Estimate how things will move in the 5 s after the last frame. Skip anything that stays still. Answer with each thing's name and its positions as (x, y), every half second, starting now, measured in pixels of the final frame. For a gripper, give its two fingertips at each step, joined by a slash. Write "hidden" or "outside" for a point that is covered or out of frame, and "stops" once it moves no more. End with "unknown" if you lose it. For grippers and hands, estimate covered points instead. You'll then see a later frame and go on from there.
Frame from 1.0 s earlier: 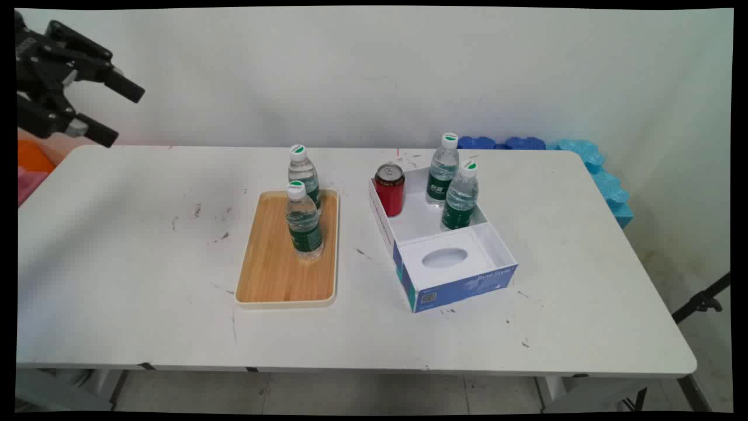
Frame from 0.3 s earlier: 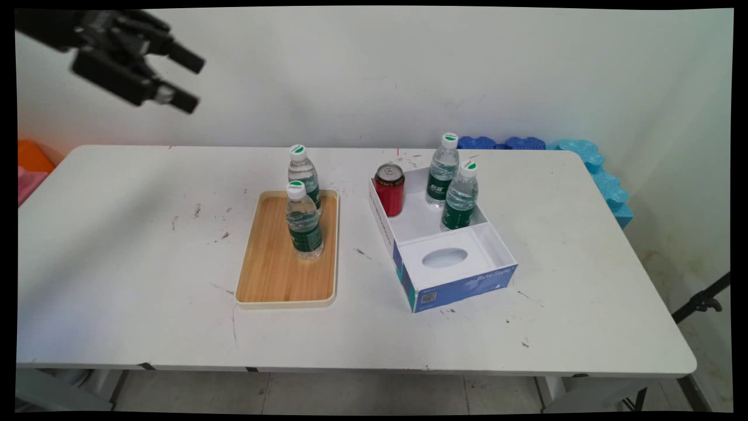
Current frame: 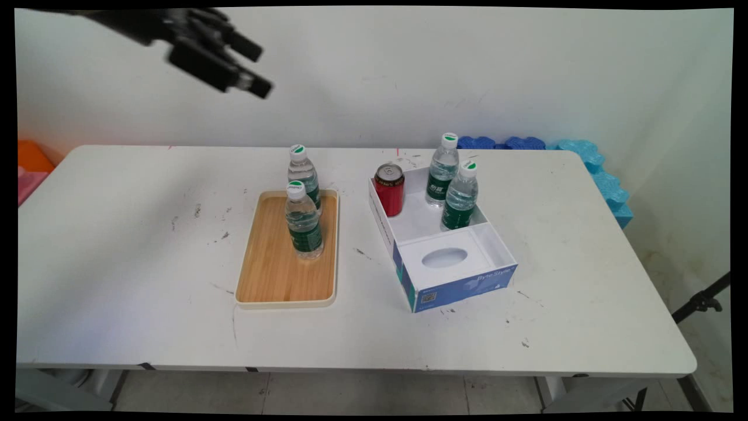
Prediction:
clear water bottle with green label: (460, 200) (460, 200) (460, 200) (460, 200) (460, 200) (460, 200) (460, 200) (459, 195) (450, 162) (417, 128) (365, 166)
black robot gripper: (268, 90)/(258, 54) (361, 119)/(341, 83) (418, 159)/(403, 149) (446, 185)/(433, 173) (466, 203)/(454, 187) (475, 211)/(463, 193) (477, 213)/(466, 195) (474, 205)/(466, 190) (465, 171)/(457, 155) (434, 137)/(426, 119) (379, 177)/(373, 154)

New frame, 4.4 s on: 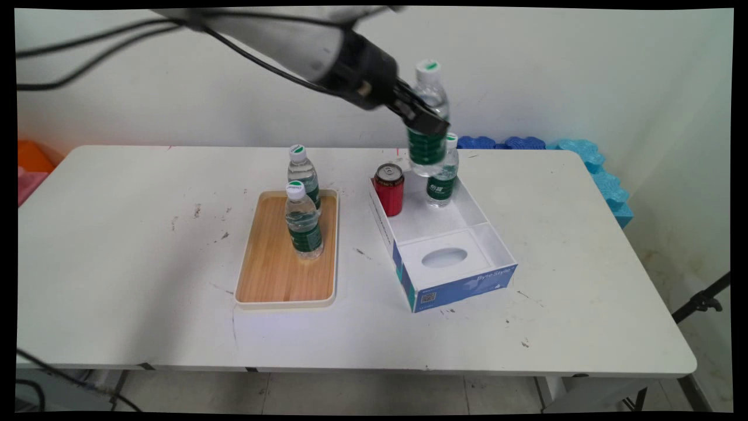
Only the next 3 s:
clear water bottle with green label: (428, 120) (375, 158) (323, 196) (279, 231) (274, 250) (279, 254) (279, 256)
black robot gripper: (445, 129)/(437, 112) (390, 169)/(384, 147) (335, 209)/(330, 182) (290, 245)/(286, 214) (285, 262)/(281, 232) (290, 267)/(285, 236) (288, 275)/(284, 229)

